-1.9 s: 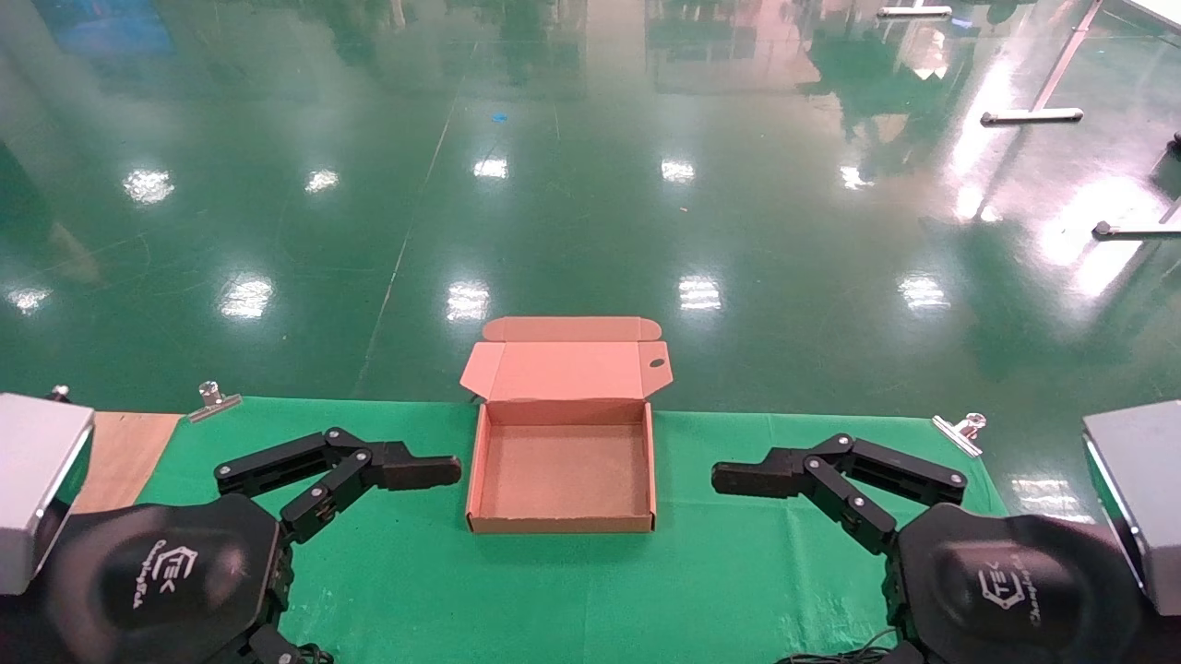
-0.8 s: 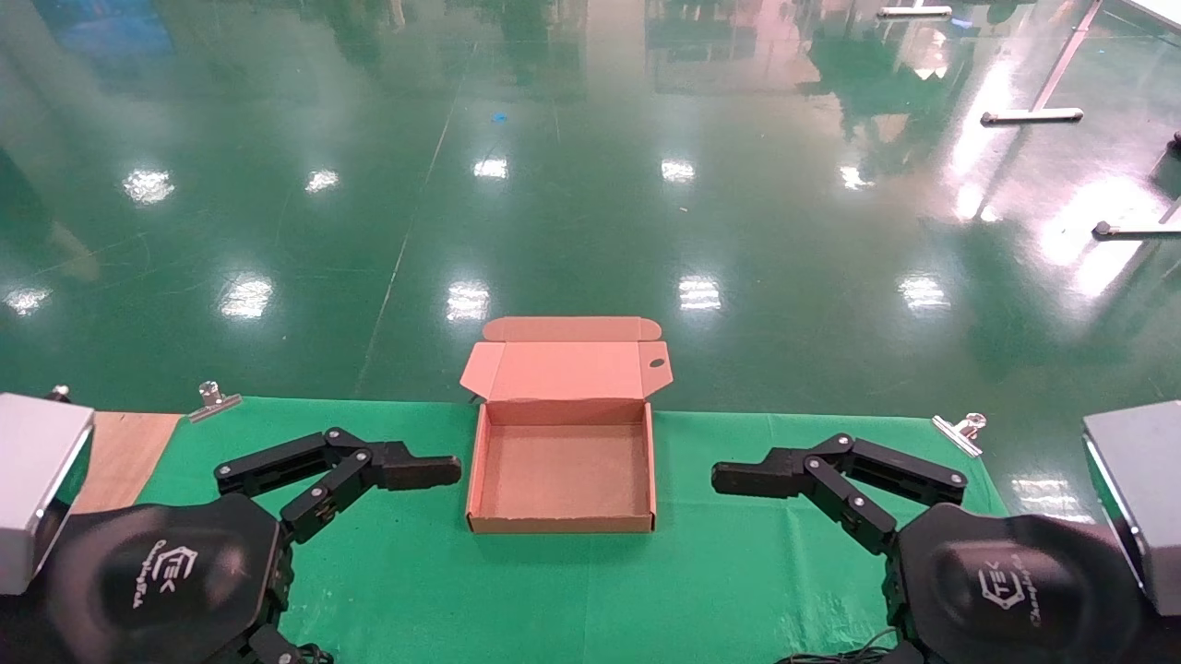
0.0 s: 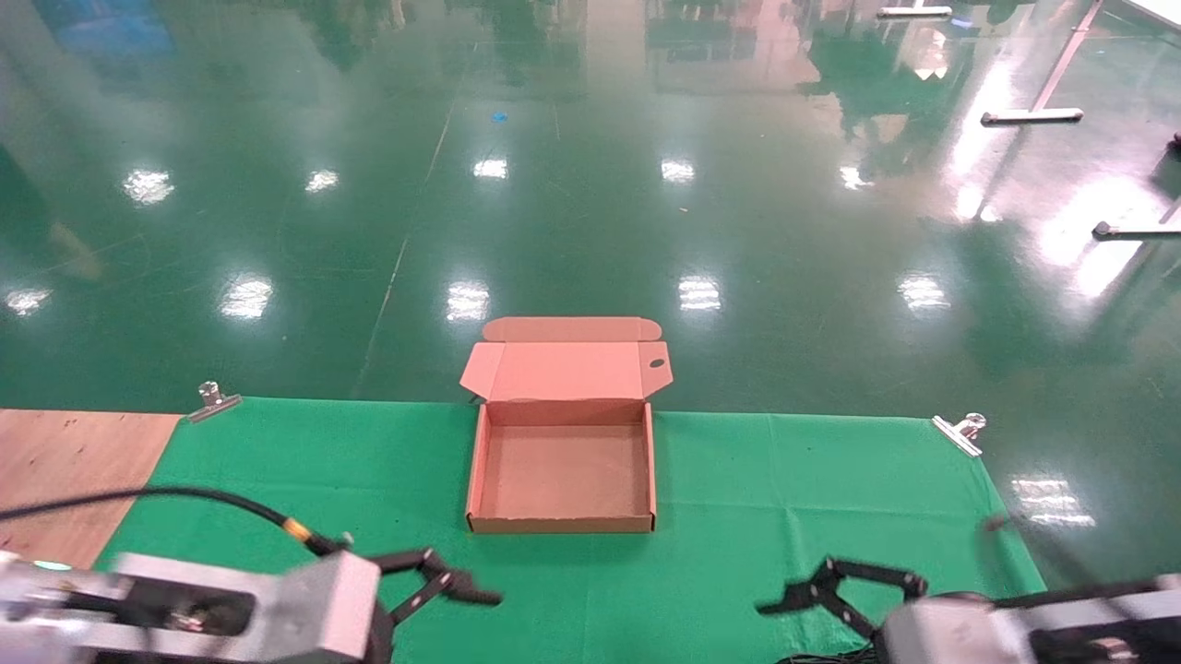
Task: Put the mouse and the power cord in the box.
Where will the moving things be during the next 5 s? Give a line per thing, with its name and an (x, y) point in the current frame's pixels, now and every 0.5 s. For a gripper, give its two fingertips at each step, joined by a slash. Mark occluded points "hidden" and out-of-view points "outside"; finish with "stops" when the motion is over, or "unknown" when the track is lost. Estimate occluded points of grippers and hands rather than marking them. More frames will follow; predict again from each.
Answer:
black bundled power cord: (280, 660) (280, 660) (280, 660) (280, 660) (280, 660) (280, 658) (278, 649) (285, 612) (404, 459) (511, 373) (544, 358)
black wired mouse: (908, 658) (908, 658) (908, 658) (908, 658) (908, 658) (910, 655) (920, 639) (902, 600) (800, 468) (687, 379) (672, 374)
robot's left gripper: outside/(470, 616) outside/(337, 633) outside/(290, 629) outside/(284, 622) outside/(278, 629) outside/(269, 645) outside (277, 610)/(281, 597) (390, 459)/(393, 447) (509, 371)/(512, 359) (532, 354)/(534, 343)
robot's right gripper: outside/(771, 655) outside/(876, 631) outside/(852, 620) outside/(823, 628) outside/(828, 636) outside/(829, 657) outside (820, 603)/(817, 597) (769, 447)/(767, 441) (678, 362)/(676, 357) (661, 358)/(659, 352)

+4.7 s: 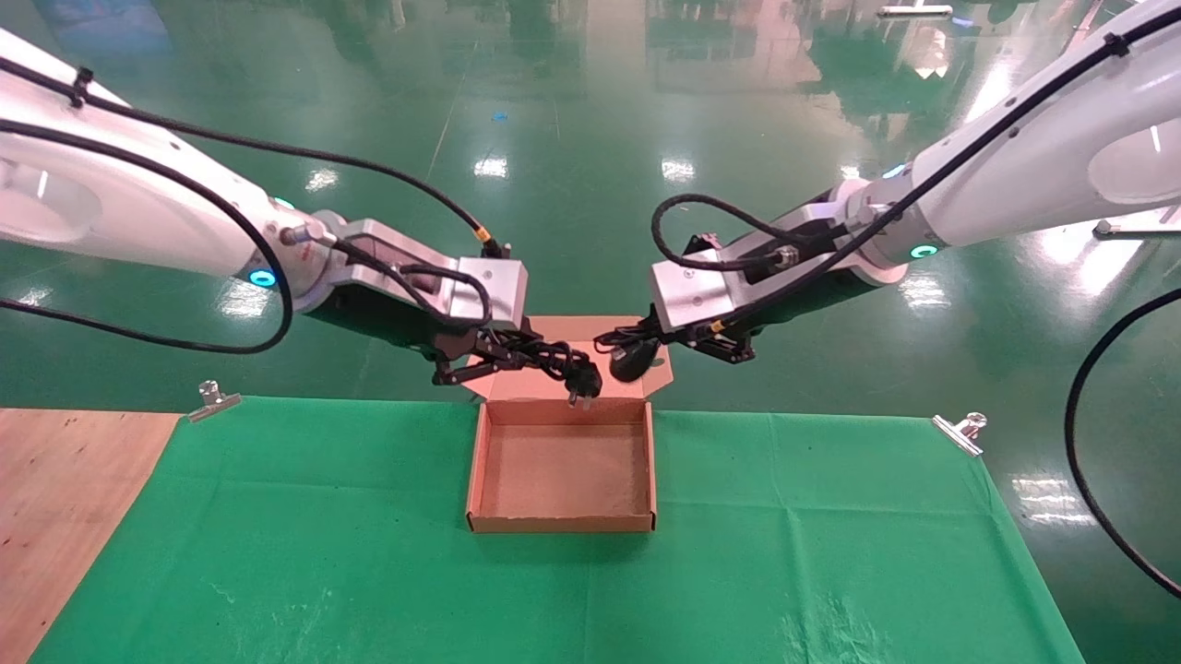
black bundled power cord: (537, 358) (549, 359) (559, 377) (563, 446) (570, 455) (572, 460) stops
black wired mouse: (635, 356) (696, 387) (741, 418) (726, 444) (732, 449) (685, 445) (637, 441) (614, 447) stops
robot's left gripper: (519, 367)/(521, 355) (541, 339)/(542, 328) (562, 389)/(562, 379) (571, 449)/(570, 439) (576, 456)/(575, 444) (584, 443)/(579, 413) (513, 439)/(498, 386) (432, 454)/(407, 381) (417, 483)/(390, 413) stops
robot's right gripper: (660, 356)/(658, 350) (677, 363)/(675, 357) (723, 401)/(721, 395) (738, 426)/(736, 420) (735, 434)/(733, 428) (710, 432)/(708, 426) (635, 422)/(632, 416) (583, 422)/(581, 417) (585, 482)/(584, 477) (595, 489)/(593, 483) (596, 500)/(591, 482)

